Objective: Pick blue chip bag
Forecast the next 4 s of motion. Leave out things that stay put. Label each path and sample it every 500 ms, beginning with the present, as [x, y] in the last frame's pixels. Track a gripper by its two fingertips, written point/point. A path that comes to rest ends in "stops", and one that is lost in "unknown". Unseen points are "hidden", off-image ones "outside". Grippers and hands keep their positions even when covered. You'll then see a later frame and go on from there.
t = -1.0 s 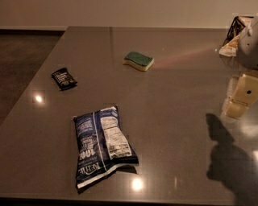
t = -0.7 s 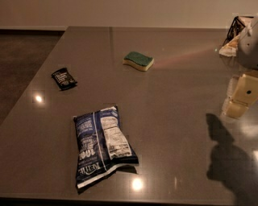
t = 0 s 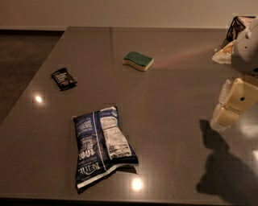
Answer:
blue chip bag: [102, 145] [102, 145] [102, 145] [102, 145] [102, 145] [102, 140] [103, 134] [111, 120] [115, 100]
robot gripper: [215, 128]/[213, 59] [183, 148]/[191, 75] [146, 169]/[165, 97] [125, 174]/[145, 106] [105, 179]/[125, 115] [102, 164]/[117, 119] [104, 150]/[112, 134] [113, 131]/[118, 122] [120, 113]/[125, 104]

